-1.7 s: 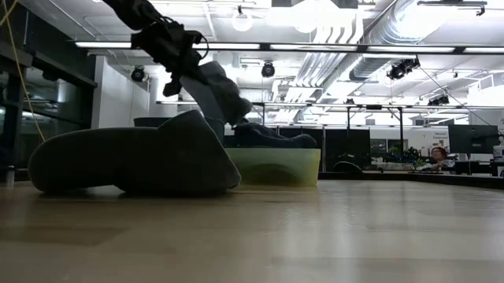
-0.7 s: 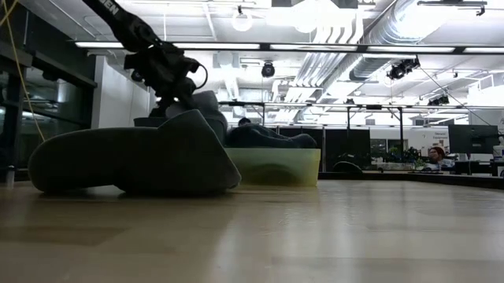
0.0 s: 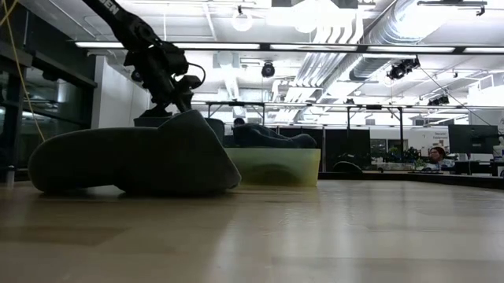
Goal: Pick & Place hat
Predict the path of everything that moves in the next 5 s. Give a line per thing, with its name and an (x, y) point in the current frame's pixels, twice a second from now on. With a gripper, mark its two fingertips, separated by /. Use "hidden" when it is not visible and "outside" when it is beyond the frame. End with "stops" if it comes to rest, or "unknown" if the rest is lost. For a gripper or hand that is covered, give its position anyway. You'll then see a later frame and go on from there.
robot's left gripper: (183, 134)/(195, 125) (180, 122)/(193, 116) (173, 122)/(187, 118) (176, 118)/(186, 115) (182, 106)/(192, 102) (190, 102)/(190, 102) (186, 110)/(186, 110) (174, 119)/(174, 119) (176, 135)/(176, 135) (184, 136)/(184, 136) (197, 102)/(197, 102)

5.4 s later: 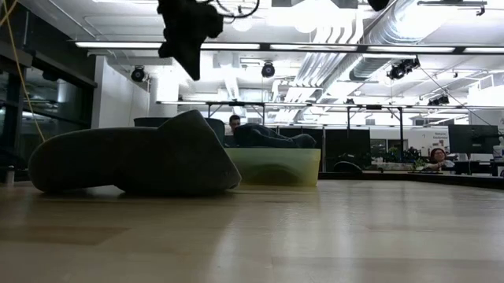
dark gray baseball cap: (139, 156) (139, 156) (139, 156) (139, 156) (139, 156) (140, 156) (155, 158) (201, 122) (253, 75) (300, 33) (324, 10)
robot's left gripper: (197, 81)/(197, 81) (174, 76)/(174, 75) (173, 76)/(171, 55) (157, 125)/(131, 117) (166, 157)/(141, 164) (187, 165)/(164, 165) (173, 165)/(164, 163) (166, 147)/(165, 147) (233, 27)/(233, 26) outside outside

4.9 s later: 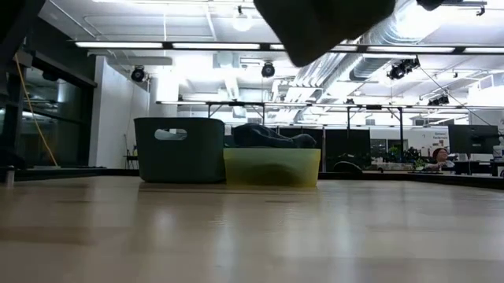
dark gray baseball cap: (323, 12) (328, 7) (331, 6) (334, 6) (339, 9) (359, 15) (391, 21) (392, 18) (388, 11) (380, 6) (373, 2)
robot's left gripper: outside outside outside outside outside outside (286, 15)/(286, 3) (311, 38)/(312, 24) (316, 45)/(318, 31) (319, 51)/(321, 37) (318, 52)/(320, 39)

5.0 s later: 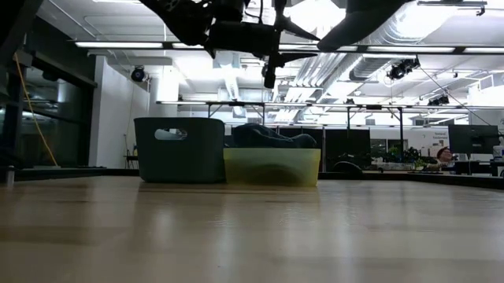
dark gray baseball cap: (373, 2) (362, 0) (354, 3) (345, 8) (339, 12) (337, 16) (335, 19) (330, 26) (301, 32) (247, 53) (210, 76)
robot's left gripper: (318, 52)/(320, 39) (320, 37)/(321, 24) (320, 20)/(319, 6) (321, 14)/outside (320, 16)/(320, 14) (318, 19)/(318, 18) (318, 18)/(318, 18) (312, 20)/(312, 19) (293, 26)/(293, 25) (237, 39)/(237, 39) (205, 66)/(205, 65)
robot's right gripper: outside outside outside outside outside outside outside outside outside outside/(400, 9) outside/(401, 12)

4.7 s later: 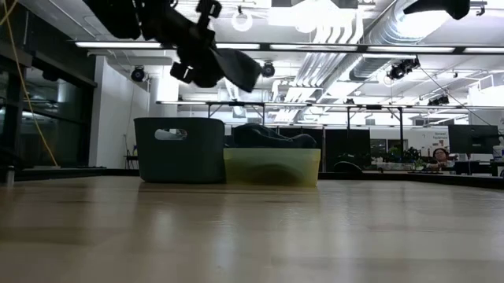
dark gray baseball cap: (223, 67) (201, 83) (193, 96) (194, 108) (195, 114) (196, 115) (197, 111) (198, 108) stops
robot's left gripper: (220, 52)/(220, 52) (197, 69)/(197, 68) (193, 84)/(194, 83) (197, 92)/(197, 92) (201, 101)/(202, 97) (200, 103)/(204, 90) (205, 99)/(210, 81) (208, 94)/(212, 76) (207, 93)/(212, 75) (209, 85)/(215, 67) (187, 96)/(197, 81)
robot's right gripper: outside/(400, 11) outside/(402, 14) outside/(402, 14) (399, 0)/(402, 14) (399, 2)/(403, 16) (401, 6)/(405, 19) (402, 6)/(405, 19) (402, 7)/(405, 20) (402, 7)/(405, 20) (404, 9)/(407, 22) outside/(340, 11)

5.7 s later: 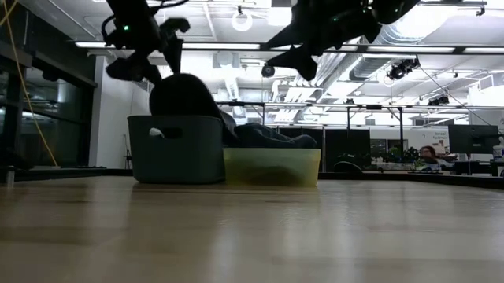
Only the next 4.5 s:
dark gray baseball cap: (192, 110) (198, 120) (203, 128) (203, 128) (203, 128) (203, 128) (198, 127) (193, 132) stops
robot's left gripper: (166, 94)/(179, 81) (155, 83)/(168, 70) (178, 73)/(191, 59) (190, 74)/(206, 59) (195, 38)/(208, 20) outside outside outside outside outside
robot's right gripper: (269, 43)/(268, 59) (269, 46)/(269, 63) (278, 59)/(279, 74) (265, 73)/(265, 74) (246, 106)/(246, 106) (240, 122)/(240, 122) (220, 114)/(220, 114) (211, 144)/(211, 144) (215, 126)/(215, 126) (231, 103)/(231, 103)

